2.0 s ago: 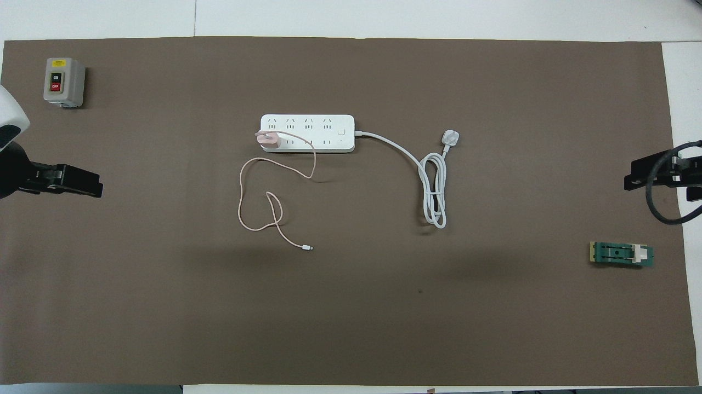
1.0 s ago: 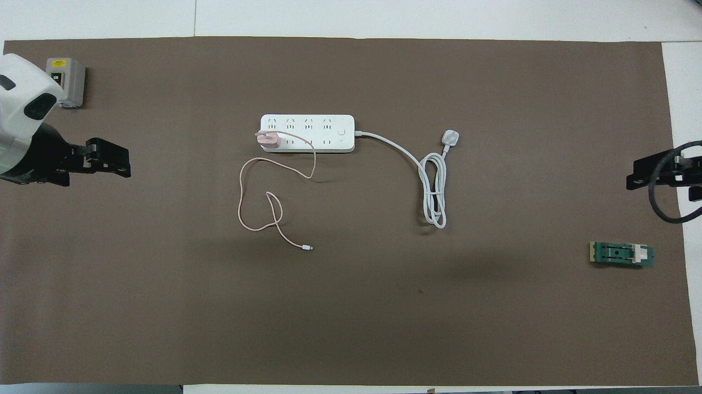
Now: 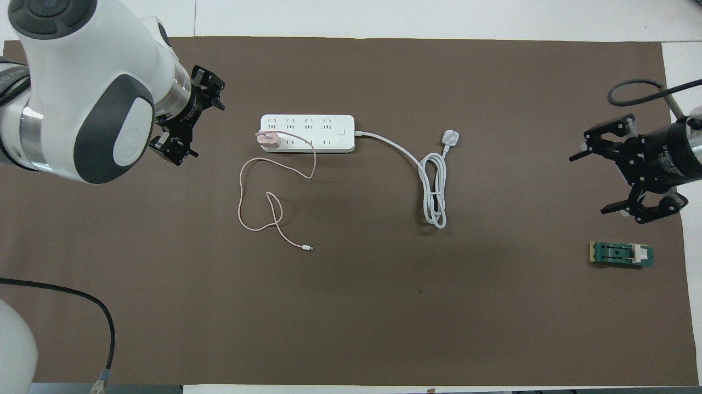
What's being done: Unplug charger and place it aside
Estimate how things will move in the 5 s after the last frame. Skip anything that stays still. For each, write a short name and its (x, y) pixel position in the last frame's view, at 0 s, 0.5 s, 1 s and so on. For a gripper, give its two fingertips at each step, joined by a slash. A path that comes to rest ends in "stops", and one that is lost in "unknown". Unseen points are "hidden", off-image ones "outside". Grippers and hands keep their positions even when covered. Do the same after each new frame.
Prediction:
robot's left gripper: (215, 107)/(191, 151) (244, 114)/(232, 156) (257, 118)/(252, 158) (264, 111)/(260, 150) (267, 110)/(263, 149) (268, 114)/(264, 153) (267, 119)/(263, 156) (267, 131)/(265, 147) stops
robot's right gripper: (606, 206)/(575, 159) (547, 198)/(531, 150) (494, 192)/(485, 147) (442, 189)/(437, 146) (392, 188)/(387, 148) (380, 179)/(376, 140) (368, 172)/(364, 133) (368, 167)/(363, 129) (359, 157)/(355, 119) (349, 153)/(346, 117) (349, 149)/(346, 112)

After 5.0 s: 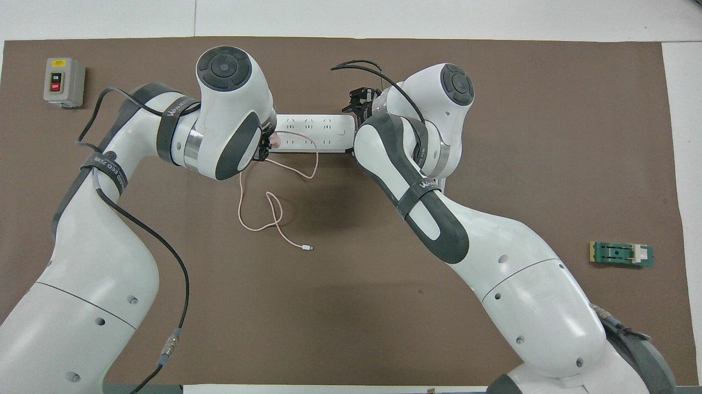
pink charger with cable: (270, 139) (270, 139) (270, 139) (264, 135) (256, 133) (236, 133) (195, 145) (169, 177) (162, 217) (166, 241) (159, 249)
robot's left gripper: (267, 132)/(266, 145) (267, 132)/(266, 145) (267, 132)/(265, 145) (266, 131)/(265, 144) (248, 121)/(246, 135) (245, 124)/(239, 137) (204, 142)/(190, 150) (171, 176)/(155, 179) (164, 225)/(149, 226) (174, 237)/(161, 238) (161, 245)/(136, 244)
robot's right gripper: (349, 149)/(346, 112) (351, 149)/(348, 116) (351, 149)/(348, 116) (352, 149)/(348, 116) (352, 149)/(349, 116) (352, 149)/(349, 116) (352, 149)/(349, 116) (352, 149)/(349, 116) (355, 148)/(352, 112) (375, 142)/(366, 103) (479, 153)/(444, 123)

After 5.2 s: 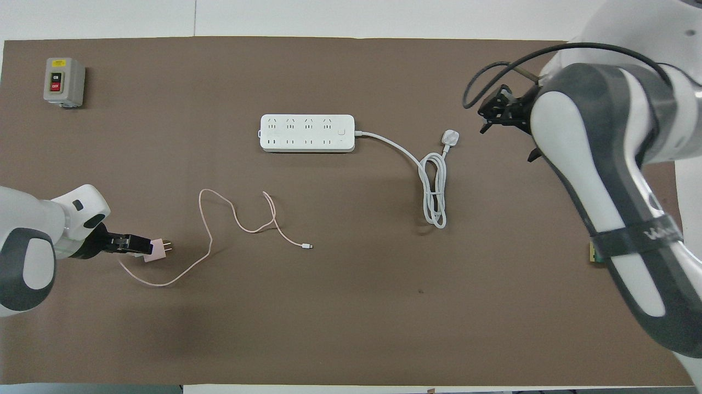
robot's left gripper: (147, 248)/(113, 248) (101, 207)/(55, 211) (80, 178)/(27, 187) (62, 182)/(2, 191) (77, 184)/(18, 191) (97, 194)/(39, 195) (97, 194)/(39, 196) (98, 194)/(40, 196) (101, 194)/(42, 194) stops
robot's right gripper: (529, 155)/(486, 130) (638, 158)/(581, 146) (669, 165)/(609, 156) (680, 179)/(619, 174) (684, 187)/(625, 182) (687, 183)/(626, 179) (686, 175)/(626, 172) (686, 177)/(625, 173) (695, 178)/(633, 174) stops

